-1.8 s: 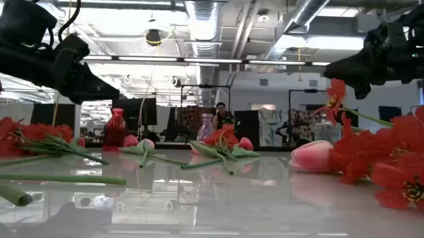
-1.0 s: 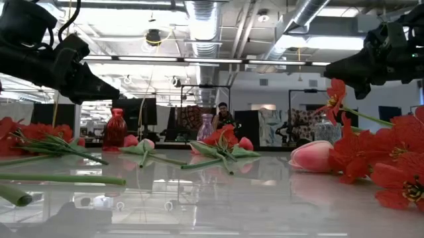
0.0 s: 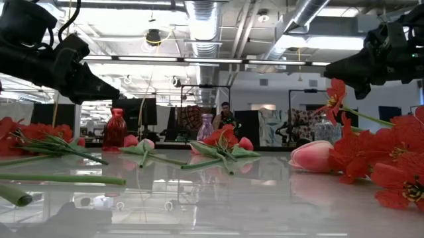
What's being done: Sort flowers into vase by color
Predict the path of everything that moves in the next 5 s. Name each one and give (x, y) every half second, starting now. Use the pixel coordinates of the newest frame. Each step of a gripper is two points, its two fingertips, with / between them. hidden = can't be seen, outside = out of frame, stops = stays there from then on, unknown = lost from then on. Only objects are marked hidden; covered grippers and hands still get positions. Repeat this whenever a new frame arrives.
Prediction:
robot's left gripper: (118, 97)/(118, 94) (118, 97)/(118, 94) (118, 97)/(118, 95) (117, 99)/(119, 90) (117, 94)/(117, 83) (125, 66)/(126, 58) (129, 63)/(127, 56) (135, 45)/(131, 37) (159, 42)/(152, 35) (161, 46)/(155, 39) (160, 47)/(153, 40)
robot's right gripper: (325, 72)/(324, 78) (325, 72)/(324, 78) (325, 72)/(324, 78) (324, 62)/(323, 68) (325, 49)/(324, 57) (316, 33)/(315, 42) (275, 21)/(276, 29) (233, 13)/(233, 23) (324, 92)/(329, 93) (344, 120)/(356, 120) (355, 147)/(371, 145)

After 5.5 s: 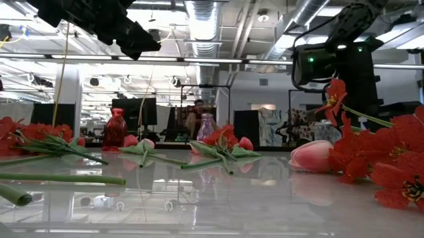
clear glass vase: (327, 134) (322, 134) (314, 134) (303, 134) (303, 134) (303, 134) (303, 134) (304, 134) (305, 134) stops
pink tulip: hidden hidden hidden (374, 114) (313, 56) (303, 62) (297, 66) (298, 71) (299, 74) (298, 79) (297, 84)
robot's left gripper: (159, 48)/(152, 41) (159, 49)/(152, 42) (155, 54)/(148, 48) (156, 54)/(149, 48) (162, 42)/(157, 35) (147, 35)/(146, 27) (143, 32)/(142, 23) (142, 34)/(142, 26) (142, 36)/(141, 28) (142, 36)/(141, 28) (139, 48)/(138, 40)
robot's right gripper: (359, 161)/(375, 160) (352, 163)/(366, 162) (368, 163)/(369, 163) (388, 118)/(389, 118) (313, 62)/(313, 62) (302, 62)/(302, 62) (296, 70)/(297, 70) (298, 77)/(298, 77) (296, 78)/(296, 78) (297, 86)/(299, 86) (298, 91)/(301, 92)

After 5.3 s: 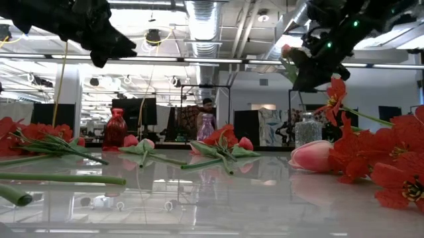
pink tulip: (13, 194) (13, 194) (13, 194) (13, 194) (13, 194) (14, 192) (14, 191) (15, 158) (30, 71) (85, 19) (98, 44)
long green flower stem: (62, 178) (62, 178) (62, 178) (62, 178) (62, 178) (62, 178) (62, 178) (64, 165) (74, 144) (90, 168) (90, 168)
robot's left gripper: (136, 56)/(135, 49) (125, 58)/(123, 49) (101, 67)/(95, 57) (52, 84)/(35, 72) outside outside outside outside outside (67, 18)/(67, 18) (80, 49)/(80, 49)
robot's right gripper: (293, 90)/(300, 91) (309, 66)/(318, 73) (305, 43)/(310, 57) (270, 66)/(274, 83) (267, 75)/(271, 92) (269, 74)/(272, 90) (269, 74)/(271, 90) (270, 73)/(273, 90) (272, 72)/(274, 89) (262, 57)/(263, 77) (204, 21)/(206, 44)

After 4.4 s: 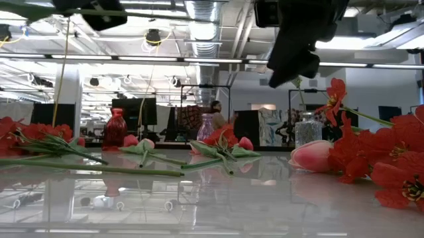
pink tulip: (83, 13) (93, 45) (121, 39) (132, 42) (144, 48) (147, 49) (152, 47) (174, 39) (182, 27) (190, 15) (195, 7)
robot's left gripper: (63, 13)/(63, 13) (75, 45)/(75, 45) (97, 41)/(97, 41) (110, 44)/(110, 44) (124, 51)/(124, 51) (129, 51)/(129, 51) (147, 43)/(135, 40) outside outside (170, 6)/outside (182, 6)/outside
robot's right gripper: (268, 68)/(270, 87) (210, 14)/(213, 38) (182, 35)/(186, 61) (165, 19)/(169, 50) (166, 38)/(172, 67) (168, 50)/(170, 58) (172, 58)/(173, 59) (194, 39)/(194, 40) (197, 15)/(197, 16) (193, 8)/(194, 9) (192, 6)/(193, 8)

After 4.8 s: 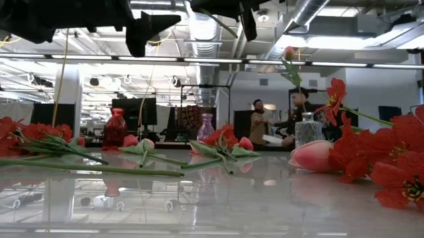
pink tulip: (195, 8) (195, 6) (195, 4) (195, 3) (196, 5) (219, 15) (256, 28) (293, 41) (295, 52) (292, 57) (292, 61)
robot's left gripper: (181, 17)/outside (183, 7)/outside (185, 10)/outside outside outside outside (231, 20)/(231, 20) (297, 38)/(297, 38) (301, 51)/(301, 51) (296, 55)/(296, 55) (296, 59)/(296, 59)
robot's right gripper: (193, 7)/(194, 9) (192, 2)/(192, 4) outside/(192, 2) (191, 1)/(192, 3) (192, 2)/(192, 4) (200, 4)/(204, 15) (283, 30)/(290, 38) (327, 44)/(335, 46) (344, 56)/(353, 58) (351, 59)/(360, 63) (348, 56)/(356, 61)

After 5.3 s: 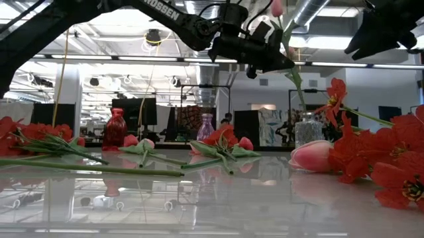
clear glass vase: (308, 134) (308, 134) (306, 134) (302, 135) stops
pink tulip: (299, 89) (299, 89) (297, 89) (293, 89) stops
pink tulip: (292, 64) (291, 72) (291, 70) (289, 78) (286, 86) stops
robot's left gripper: (294, 64)/(294, 64) (294, 71)/(294, 71) (294, 72)/(294, 72) (293, 76)/(293, 76) (290, 78)/(294, 75) (269, 79)/(275, 75) (207, 55)/(210, 49) (158, 45)/(157, 31) (155, 50)/(146, 30) stops
robot's right gripper: (344, 52)/(352, 58) (342, 50)/(350, 56) (340, 48)/(348, 55) (340, 47)/(348, 55) (340, 47)/(348, 55) (341, 48)/(349, 56) (338, 42)/(344, 52) (311, 23)/(312, 38) (400, 35)/(387, 68) outside outside

